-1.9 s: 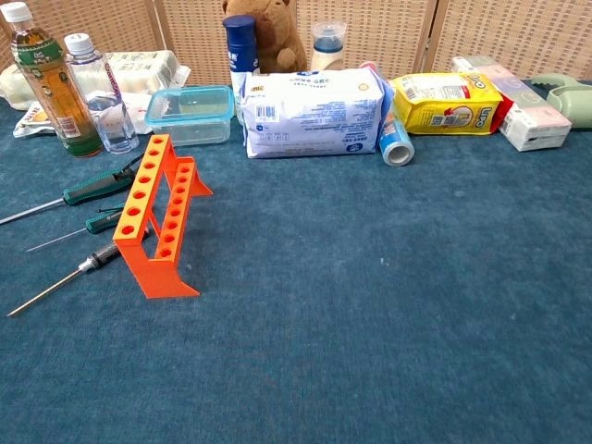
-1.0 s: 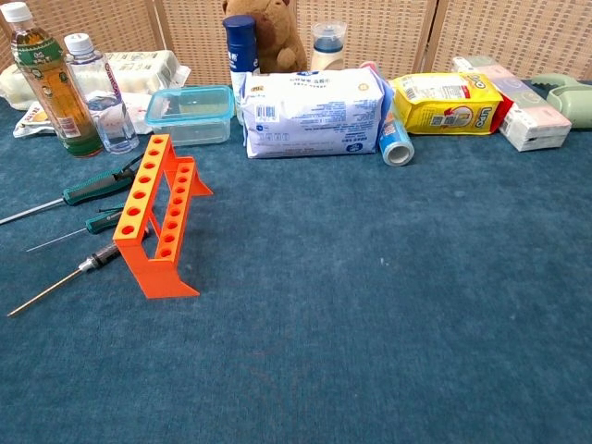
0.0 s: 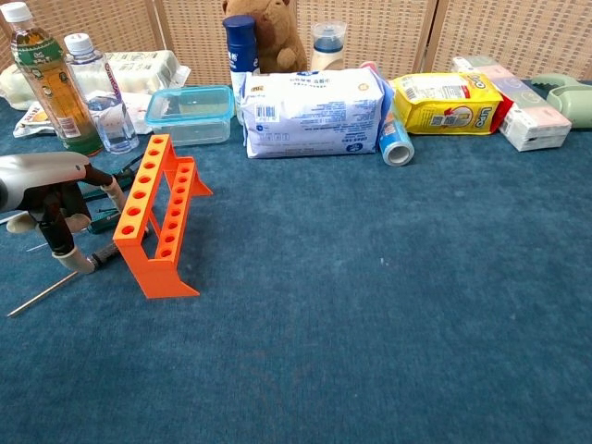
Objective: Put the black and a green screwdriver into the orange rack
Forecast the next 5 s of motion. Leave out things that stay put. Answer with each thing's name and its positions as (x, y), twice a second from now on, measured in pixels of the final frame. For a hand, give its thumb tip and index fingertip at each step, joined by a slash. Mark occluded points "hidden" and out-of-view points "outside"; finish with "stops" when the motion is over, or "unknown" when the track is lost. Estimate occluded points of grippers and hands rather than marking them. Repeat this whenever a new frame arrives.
black screwdriver: (92, 263) (92, 263) (92, 263) (92, 263) (82, 268) (60, 282) (57, 282) (57, 282) (57, 282) (57, 279) (57, 277)
five-fingered robot hand: (92, 269)/(126, 212) (110, 266)/(142, 206) (110, 271)/(143, 213) (112, 277)/(143, 221) (102, 282)/(137, 226) (72, 290)/(118, 230) (26, 274)/(83, 208) (41, 281)/(83, 228) (43, 298)/(87, 244) (63, 309)/(109, 253) (75, 304)/(118, 252)

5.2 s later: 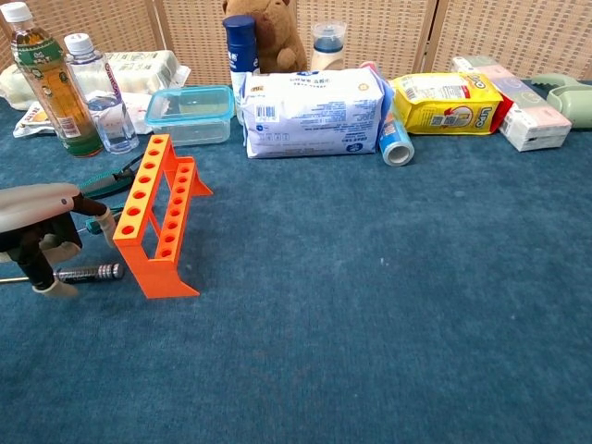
black screwdriver: (57, 277) (57, 277) (58, 277) (61, 274) (61, 254) (50, 206) (32, 175) (9, 168) (6, 173) (18, 172) (34, 172)
five-fingered robot hand: (76, 292)/(114, 245) (96, 287)/(121, 249) (96, 288)/(117, 259) (96, 287)/(111, 265) (80, 265)/(96, 242) (25, 202)/(38, 178) (0, 166)/(6, 142) outside outside outside outside

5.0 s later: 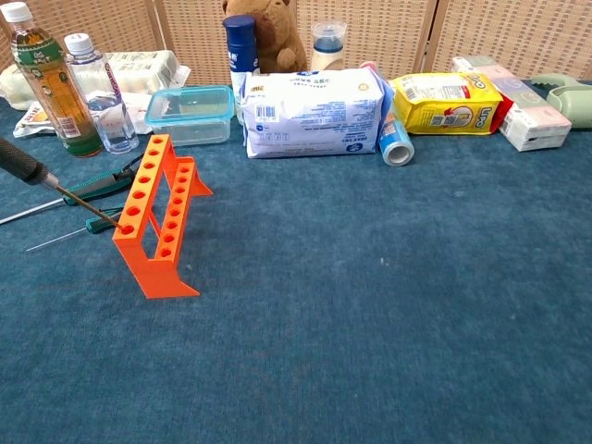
black screwdriver: (34, 172) (44, 173) (69, 176) (92, 184) (108, 196) (116, 197) (130, 202) (130, 202) (130, 202) (129, 202) (117, 203)
five-fingered robot hand: outside (0, 148)/(1, 117) (19, 157)/(35, 126) (56, 168)/(73, 142) (80, 178)/(100, 157) (88, 168)/(119, 152) (89, 157)/(139, 130) (100, 153)/(155, 87) (146, 154)/(196, 80) (157, 149)/(204, 78) (132, 150)/(180, 83)

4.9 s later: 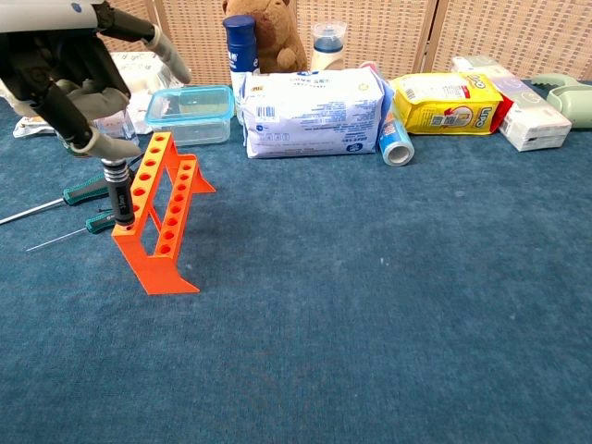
black screwdriver: (121, 203) (116, 202) (126, 201) (124, 203) (126, 199) (126, 199) (126, 199) (110, 203) (109, 202) (117, 204) (117, 204)
five-fingered robot hand: (140, 151)/(188, 81) (106, 135)/(155, 68) (107, 129)/(161, 55) (135, 160)/(194, 86) (116, 160)/(172, 89) (121, 134)/(175, 60) (148, 145)/(200, 71) (113, 151)/(165, 84) (86, 140)/(143, 65) (66, 126)/(121, 52) (16, 118)/(60, 51)

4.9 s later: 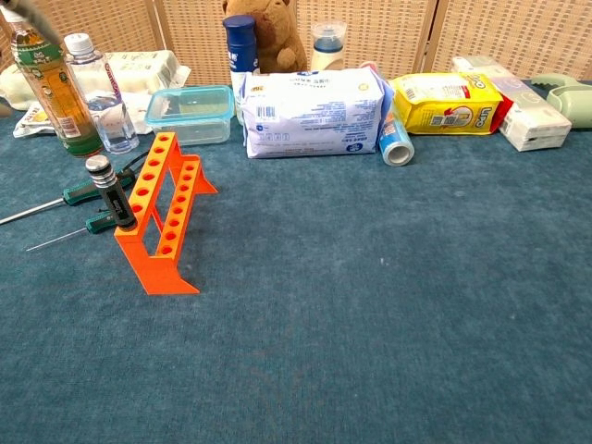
large green screwdriver: (79, 193) (79, 193) (79, 193) (79, 193) (79, 193) (80, 193) (81, 194) (81, 196) (84, 184) (93, 156) (64, 95)
five-fingered robot hand: (9, 111)/(57, 43) (41, 147)/(72, 87) (66, 178)/(81, 128) (94, 198)/(104, 154) (102, 199)/(115, 166) (103, 199)/(117, 169) (105, 200)/(117, 172) (106, 203)/(118, 175) (106, 186)/(119, 159) (108, 152)/(120, 123) (72, 88)/(89, 56)

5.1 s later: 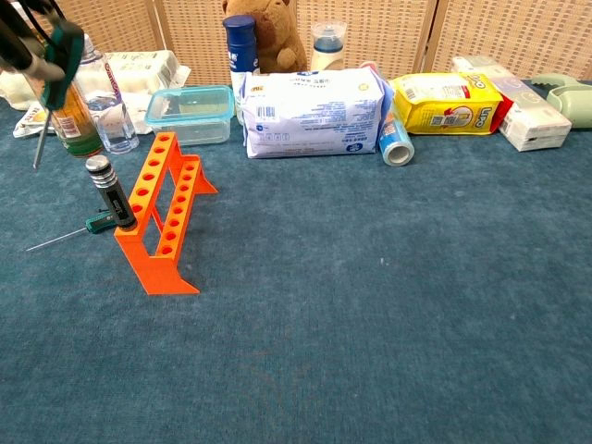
black screwdriver: (117, 204) (117, 204) (117, 204) (117, 204) (117, 204) (117, 204) (117, 204) (117, 204) (117, 204) (117, 204) (101, 206)
large green screwdriver: (56, 81) (60, 42) (61, 38) (45, 77) (66, 79) (74, 85) (82, 90) (87, 94) (87, 100) (91, 123) (85, 138)
five-fingered robot hand: (63, 74)/(81, 42) (43, 2)/(69, 0) outside (4, 39)/(25, 0) (20, 41)/(54, 2) (34, 51)/(67, 9) (47, 60)/(78, 18) (55, 65)/(86, 24) (56, 73)/(86, 33) (62, 107)/(91, 67) (57, 124)/(84, 86)

